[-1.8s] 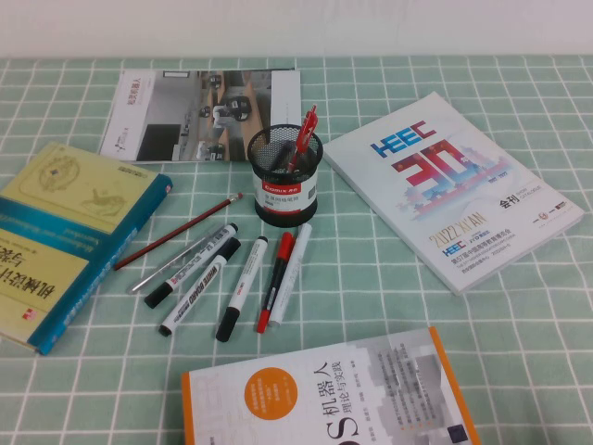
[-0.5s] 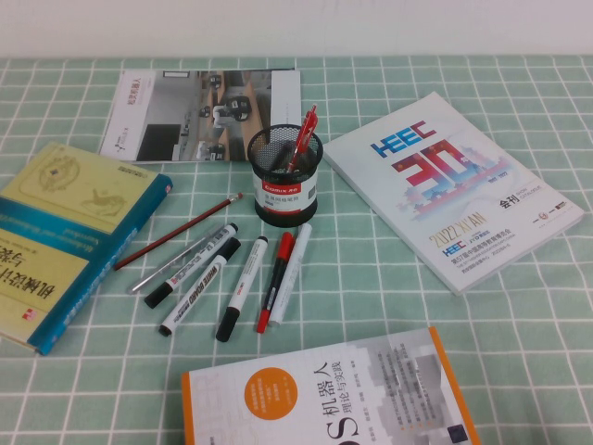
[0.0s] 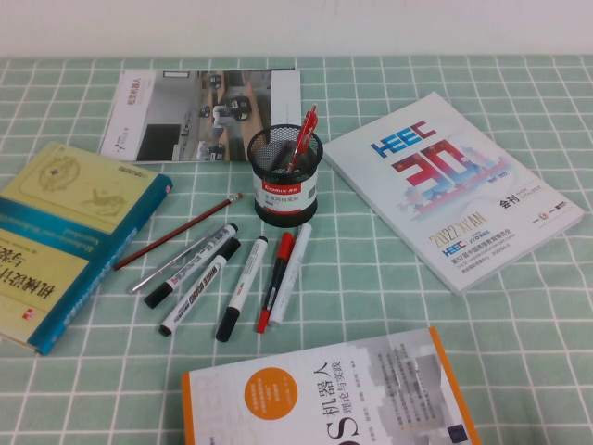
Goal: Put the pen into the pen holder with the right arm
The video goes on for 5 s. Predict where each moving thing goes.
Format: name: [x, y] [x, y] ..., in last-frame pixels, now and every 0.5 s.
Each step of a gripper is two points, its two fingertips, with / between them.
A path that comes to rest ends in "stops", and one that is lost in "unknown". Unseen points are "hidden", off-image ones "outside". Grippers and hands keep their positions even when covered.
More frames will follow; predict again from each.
white marker pen: [291, 273] [291, 273] [291, 273] [291, 273] [291, 273] [291, 273] [295, 275] [304, 279] [313, 282] [328, 220] [347, 113]
robot's right gripper: outside outside outside [507, 283]/[507, 283] [339, 272]/[340, 272] [287, 266]/[304, 269] [289, 272]/[305, 274] [286, 268]/[303, 270] [302, 282]/[313, 283] [370, 248]/[382, 247] [373, 75]/[386, 74]

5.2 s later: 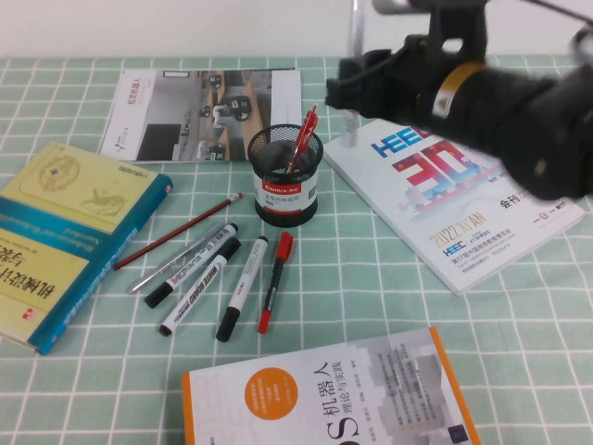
white marker pen: [354, 70] [312, 106] [300, 117] [278, 147] [268, 161] stops
robot's right gripper: [345, 70]/[356, 69] [296, 106]/[306, 104] [293, 119]/[302, 117] [282, 116]/[309, 111] [327, 49]/[328, 48] [441, 170]/[441, 170] [558, 279]/[558, 279] outside outside outside outside

